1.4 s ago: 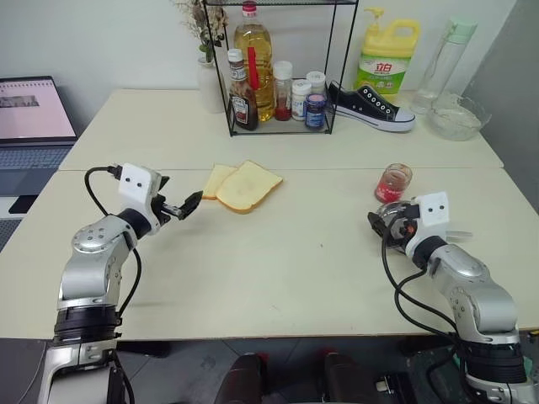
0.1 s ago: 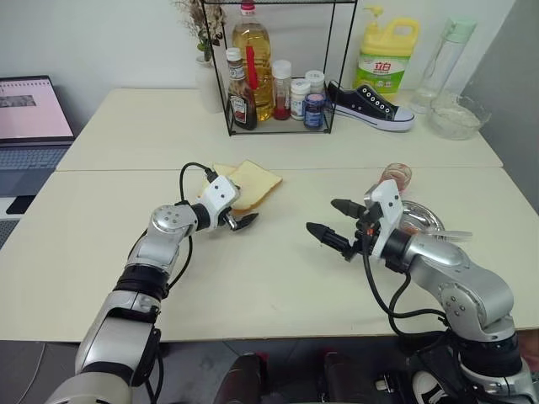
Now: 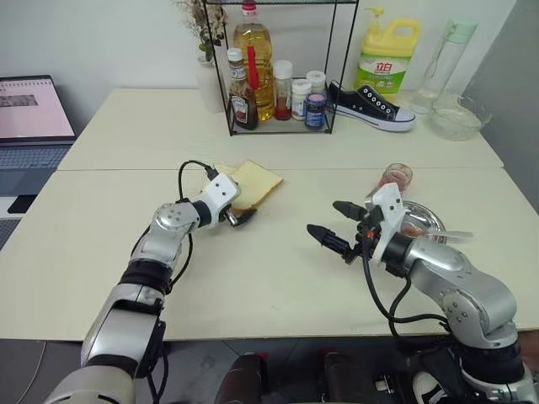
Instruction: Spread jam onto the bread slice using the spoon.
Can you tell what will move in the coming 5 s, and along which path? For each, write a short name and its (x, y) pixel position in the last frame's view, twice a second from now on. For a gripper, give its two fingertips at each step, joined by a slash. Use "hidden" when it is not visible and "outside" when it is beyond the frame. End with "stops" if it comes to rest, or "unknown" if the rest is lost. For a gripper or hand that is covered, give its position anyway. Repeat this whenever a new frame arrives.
white bread slice: (248, 186) (268, 207) (287, 228) (294, 246) (290, 249) stops
metal spoon: (435, 234) (435, 234) (435, 234) (435, 234) (435, 234) (435, 234) (435, 234) (435, 234) (435, 234) (435, 234) (433, 202)
left gripper: (238, 188)/(257, 210) (257, 212)/(269, 228) (277, 237)/(280, 246) (284, 258)/(282, 264) (277, 256)/(274, 270) (277, 226)/(278, 266) (324, 195)/(340, 232) (343, 189)/(364, 226) (345, 185)/(366, 222) (346, 183)/(367, 221) (336, 178)/(355, 215)
right gripper: (307, 226)/(333, 204) (318, 229)/(343, 206) (330, 232)/(353, 208) (337, 251)/(356, 225) (343, 268)/(361, 240) (382, 264)/(400, 247) (437, 243)/(440, 238) (458, 236)/(455, 224) (453, 234)/(448, 220) (452, 234)/(452, 226) (452, 192)/(452, 186)

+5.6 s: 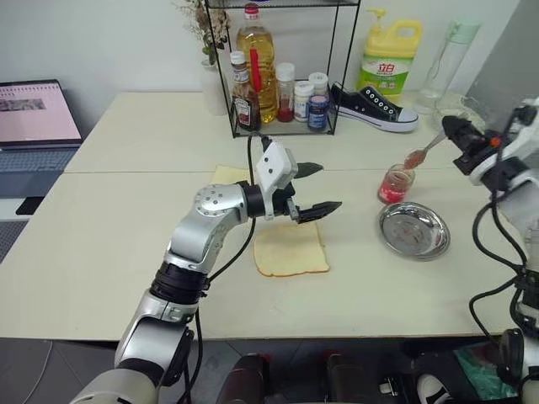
metal spoon: (426, 149) (414, 160) (405, 164) (399, 173) (408, 167) (420, 156) (433, 145) (407, 131) (304, 187) (290, 213) (289, 220)
left gripper: (323, 167)/(342, 203) (324, 164)/(344, 199) (324, 163)/(344, 199) (324, 162)/(344, 198) (324, 161)/(344, 197) (325, 159)/(344, 196) (325, 157)/(344, 194) (291, 179)/(305, 217) (251, 240)/(263, 279) (231, 250)/(249, 285) (235, 241)/(254, 275)
right gripper: (444, 125)/(444, 119) (424, 138)/(424, 132) (405, 147)/(406, 141) (397, 160)/(399, 155) (413, 155)/(414, 149) (435, 142)/(436, 136) (457, 130)/(458, 123) (433, 110)/(433, 104) (301, 162)/(303, 157) (280, 192)/(282, 187) (277, 201)/(279, 196)

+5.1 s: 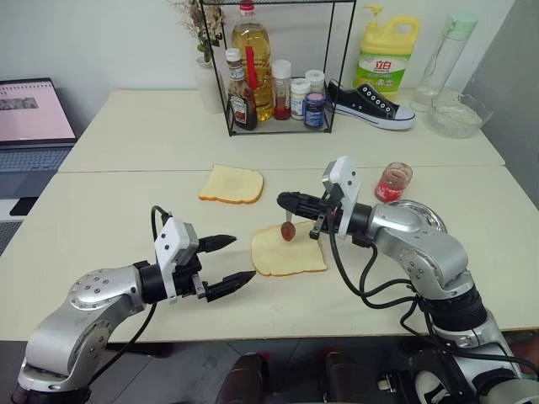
metal spoon: (289, 221) (285, 221) (284, 231) (287, 229) (292, 226) (296, 222) (300, 214) (296, 215) (298, 220) (301, 226) (306, 222)
left gripper: (237, 238)/(256, 272) (236, 240)/(255, 274) (237, 242)/(256, 276) (237, 249)/(254, 285) stops
right gripper: (277, 201)/(279, 196) (274, 199)/(276, 194) (273, 211)/(275, 206) (275, 210)/(277, 205) (280, 208)/(282, 203) (285, 204)/(287, 200) (291, 195)/(293, 191) (291, 192)/(293, 188) (296, 197)/(298, 193) (300, 202)/(302, 198) (305, 199)/(308, 196)

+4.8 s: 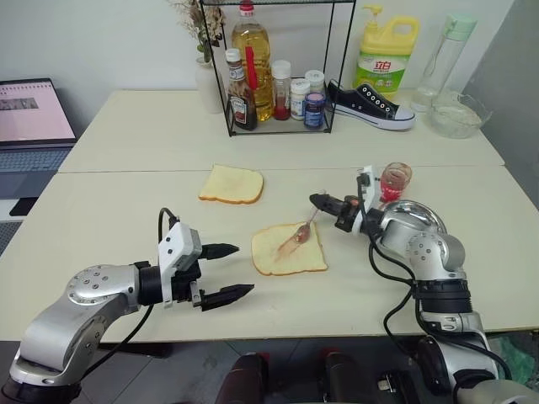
metal spoon: (310, 221) (301, 223) (292, 226) (290, 226) (300, 223) (310, 223) (311, 225) (310, 226) (309, 230) (312, 232) (340, 219)
left gripper: (240, 248)/(254, 285) (240, 248)/(255, 286) (241, 248)/(256, 286) (241, 248)/(256, 286) (242, 246)/(256, 284) (243, 246)/(257, 284) (243, 246)/(257, 284) (243, 246)/(257, 284) (243, 246)/(257, 285) (244, 245)/(258, 284) (263, 230)/(276, 269)
right gripper: (309, 199)/(312, 195) (300, 201)/(303, 197) (291, 203)/(293, 199) (288, 204)/(290, 200) (300, 200)/(303, 197) (313, 201)/(316, 198) (316, 206)/(318, 202) (316, 207)/(318, 203) (316, 213)/(318, 209) (319, 215)/(321, 212) (350, 203)/(352, 199)

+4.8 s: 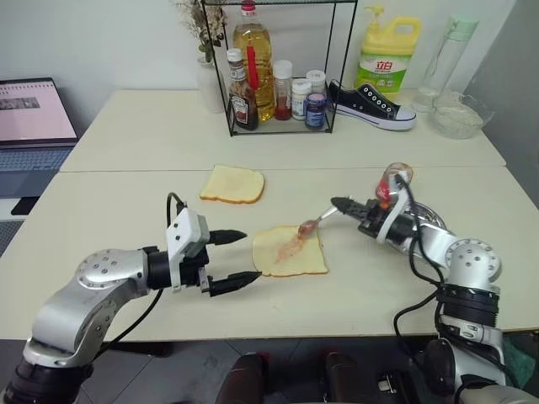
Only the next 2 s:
metal spoon: (322, 218) (368, 220) (414, 221) (441, 224) (440, 227)
left gripper: (248, 235)/(262, 273) (287, 223)/(298, 263) (326, 210)/(334, 253) (351, 202)/(357, 246) (354, 200)/(360, 246)
right gripper: (331, 201)/(333, 198) (379, 206)/(381, 202) (428, 210)/(429, 206) (461, 214)/(460, 207) (473, 218)/(468, 205)

